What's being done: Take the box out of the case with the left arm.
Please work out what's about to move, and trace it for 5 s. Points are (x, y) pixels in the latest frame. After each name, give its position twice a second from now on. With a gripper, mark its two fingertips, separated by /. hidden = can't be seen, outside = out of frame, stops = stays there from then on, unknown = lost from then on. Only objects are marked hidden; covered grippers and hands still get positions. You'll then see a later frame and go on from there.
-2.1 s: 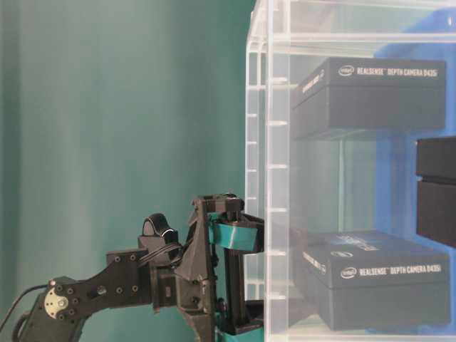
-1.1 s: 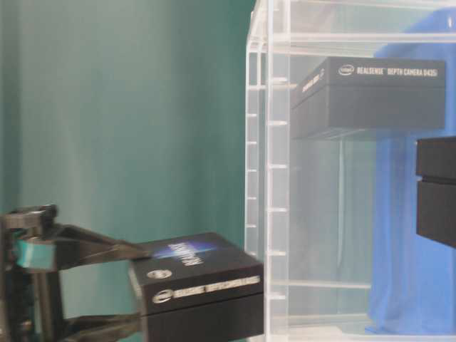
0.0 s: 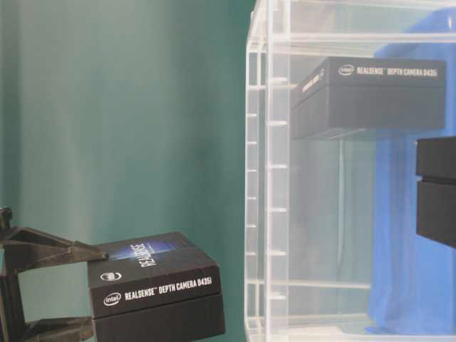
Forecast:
black RealSense camera box: (155, 289) (137, 307) (118, 324) (129, 339) (135, 340) hidden hidden hidden hidden hidden hidden
robot's left gripper: (106, 311)/(99, 258) (103, 317)/(95, 261) outside/(51, 294) outside outside outside outside outside outside outside outside

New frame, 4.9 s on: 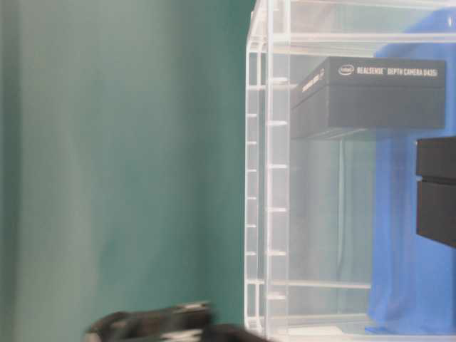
robot's left gripper: outside outside outside outside outside outside outside outside outside (173, 340)/(166, 257) (182, 240)/(170, 154)

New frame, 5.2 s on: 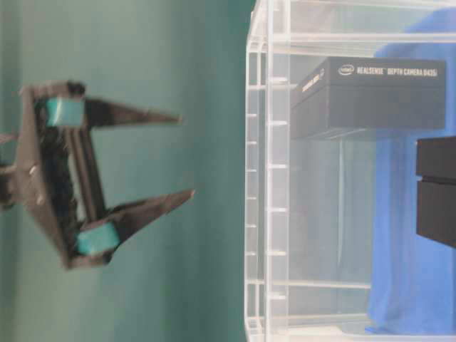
black RealSense camera box: (370, 98) (370, 98) (370, 98) (370, 98) (370, 98) (370, 98) (370, 98) (370, 98) (370, 98) (370, 103) (369, 112)
robot's left gripper: (188, 204)/(173, 118) (217, 150)/(206, 63) (215, 136)/(199, 50) (220, 142)/(206, 55) (230, 143)/(217, 57) (256, 148)/(247, 64) (291, 155)/(285, 74) (306, 153)/(297, 73) (316, 153)/(307, 74) (337, 159)/(328, 80) (343, 153)/(336, 86)

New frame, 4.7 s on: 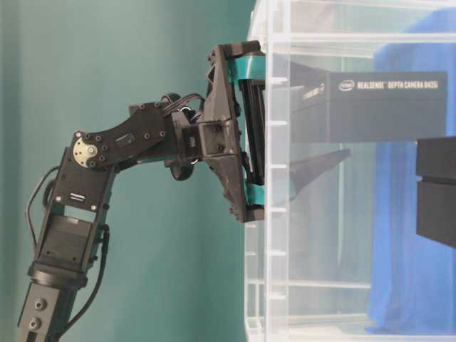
black RealSense camera box: (370, 108) (368, 114) (367, 114) (299, 113) (217, 108) (135, 103) (133, 106) (132, 106) (128, 99) (101, 89) (67, 65)
robot's left gripper: (343, 162)/(335, 83) (342, 144)/(336, 92) (341, 144)/(334, 91) (271, 144)/(262, 90) (190, 133)/(177, 78) (132, 142)/(117, 87) (131, 143)/(116, 88) (131, 143)/(117, 88) (128, 139)/(112, 81) (109, 144)/(92, 70) (73, 150)/(47, 48)

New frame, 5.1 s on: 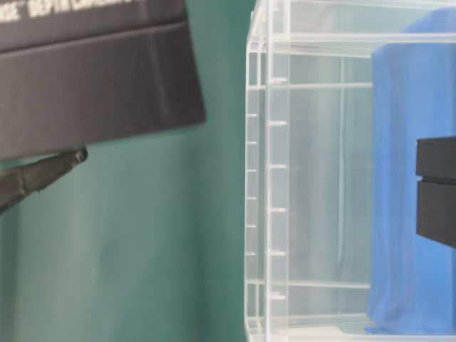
black RealSense camera box: (61, 61) (97, 48) (279, 32) (407, 60) (439, 38) (444, 37) (449, 43) (450, 46) stops
robot's left gripper: (74, 145)/(47, 44) (99, 133)/(74, 37) (226, 106)/(203, 10) (378, 127)/(361, 20) (454, 93)/outside outside outside outside (339, 110)/outside (220, 96)/outside (192, 260)/(164, 93)

